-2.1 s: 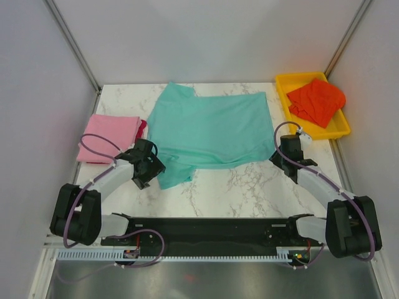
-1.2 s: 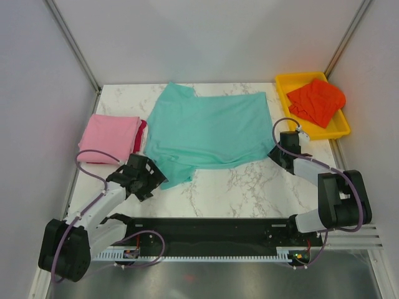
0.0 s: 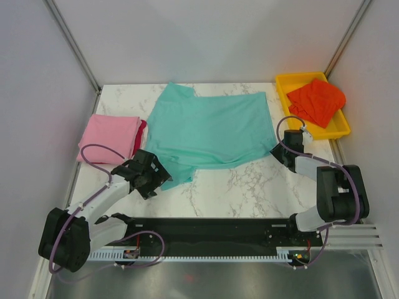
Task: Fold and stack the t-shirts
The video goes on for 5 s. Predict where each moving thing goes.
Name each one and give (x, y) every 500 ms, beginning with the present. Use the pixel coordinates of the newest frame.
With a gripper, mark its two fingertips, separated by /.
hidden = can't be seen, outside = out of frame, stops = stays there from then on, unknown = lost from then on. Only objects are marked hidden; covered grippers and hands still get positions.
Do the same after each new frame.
robot's left gripper: (156, 193)/(171, 180) (157, 195)/(172, 184) (157, 189)/(167, 182) (163, 186)/(163, 186) (164, 181)/(164, 181) (162, 178)/(162, 178) (163, 175)/(163, 175) (161, 153)/(161, 153) (159, 134)/(159, 134) (161, 118)/(161, 118) (165, 115)/(165, 115)
robot's right gripper: (273, 150)/(276, 154) (274, 152)/(274, 152) (274, 154)/(274, 154) (274, 153)/(274, 153) (282, 156)/(282, 156) (283, 164)/(283, 164) (282, 167)/(282, 167) (283, 153)/(283, 153) (280, 144)/(280, 144) (276, 139)/(276, 139) (273, 129)/(273, 129)

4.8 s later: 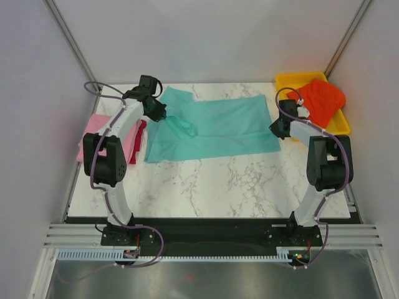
teal t-shirt: (208, 127) (208, 126) (208, 126) (208, 126) (208, 126) (208, 126) (212, 128) (214, 128) (214, 136) (214, 145) (214, 150)
robot's left gripper: (164, 117)/(164, 117) (157, 119)/(166, 106) (156, 128)/(165, 115) (160, 153)/(168, 143) (159, 160)/(168, 150) (158, 158)/(166, 148) (153, 163)/(160, 153) (155, 161)/(157, 159) (154, 164)/(154, 164) (149, 175)/(149, 175) (141, 181)/(152, 165)
robot's right gripper: (274, 132)/(274, 132) (269, 122)/(275, 128) (271, 126)/(277, 133) (272, 140)/(278, 146) (272, 144)/(278, 151) (276, 148)/(276, 148) (282, 148)/(282, 148) (283, 149)/(283, 149) (284, 156)/(284, 156) (286, 172)/(286, 172) (287, 163)/(295, 172)

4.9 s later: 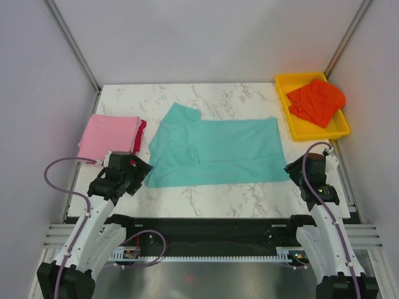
robot's left gripper: (141, 183)/(151, 167) (149, 136)/(164, 122) (164, 107)/(177, 96) (170, 103)/(181, 93) (172, 103)/(181, 94) (172, 104)/(179, 98) (174, 105)/(177, 102) (176, 105)/(176, 104) (175, 107)/(175, 107) (174, 103)/(174, 103) (170, 108)/(170, 108)
robot's right gripper: (287, 166)/(295, 174) (282, 135)/(291, 141) (269, 114)/(277, 119) (271, 117)/(278, 120) (272, 116)/(278, 119) (273, 117)/(277, 119) (273, 117)/(277, 119) (273, 118)/(277, 120) (275, 119)/(275, 119) stops

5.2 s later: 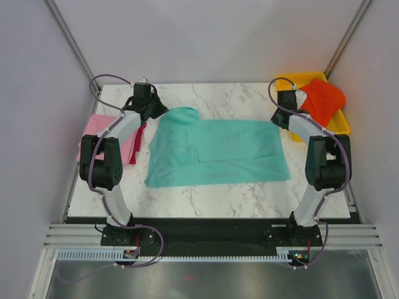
teal t-shirt: (215, 150) (216, 155) (218, 158) (218, 159) stops
robot's left gripper: (167, 110)/(167, 110) (166, 125)/(166, 125) (162, 135)/(162, 135) (163, 155)/(163, 155) (160, 160)/(169, 156) (169, 156)/(173, 153) (178, 157)/(178, 157) (176, 158)/(176, 158) (176, 161)/(176, 161) (179, 165)/(179, 165) (179, 173)/(179, 173)
robot's right gripper: (279, 121)/(279, 121) (281, 131)/(281, 131) (283, 137)/(283, 137) (283, 144)/(283, 144) (277, 137)/(287, 143) (216, 144)/(220, 145) (187, 147)/(189, 147) (197, 165)/(197, 165) (197, 163)/(200, 163) (197, 152)/(197, 152) (199, 155)/(199, 155)

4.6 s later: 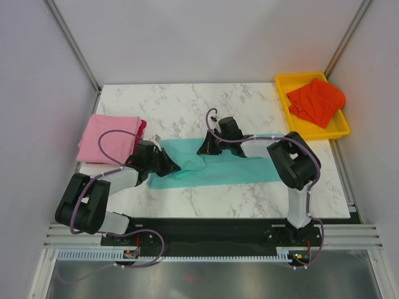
teal t-shirt: (219, 161) (220, 161) (220, 161) (220, 161) (221, 160) (225, 156) (224, 140) (219, 129) (219, 127) (219, 127) (215, 141)
robot's left gripper: (179, 168)/(179, 168) (178, 171)/(178, 171) (165, 175)/(169, 171) (157, 193)/(165, 182) (159, 189)/(165, 175) (165, 167)/(167, 162) (175, 122)/(175, 122) (177, 97)/(177, 97) (174, 102)/(178, 91) (163, 105)/(171, 91) (158, 93)/(167, 80)
robot's right gripper: (198, 153)/(198, 153) (199, 155)/(200, 155) (207, 144)/(214, 144) (212, 145)/(220, 145) (216, 146)/(224, 146) (224, 145)/(233, 145) (245, 162)/(258, 163) (235, 173)/(248, 172) (225, 176)/(238, 173) (229, 177)/(231, 177) (212, 196)/(212, 196)

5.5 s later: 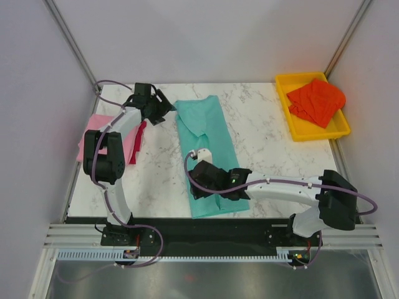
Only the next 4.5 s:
teal t-shirt: (211, 158) (211, 158) (210, 157) (209, 158) (209, 159) (209, 159) (209, 159) (209, 158) (210, 150) (210, 148)
robot's left gripper: (165, 119)/(175, 109) (171, 115)/(179, 108) (176, 107)/(182, 102) (177, 99)/(181, 96) (168, 101)/(180, 91) (156, 110)/(167, 98) (170, 149)/(182, 140) (180, 146)/(185, 143) (185, 135)/(185, 135) (174, 145)/(188, 138)
robot's right gripper: (192, 191)/(202, 186) (226, 168)/(237, 167) (238, 188)/(248, 187) (242, 197)/(243, 197) (233, 202)/(245, 201) (232, 168)/(245, 168) (224, 148)/(234, 149) (224, 144)/(231, 144) (225, 135)/(229, 135) (227, 138)/(234, 139)

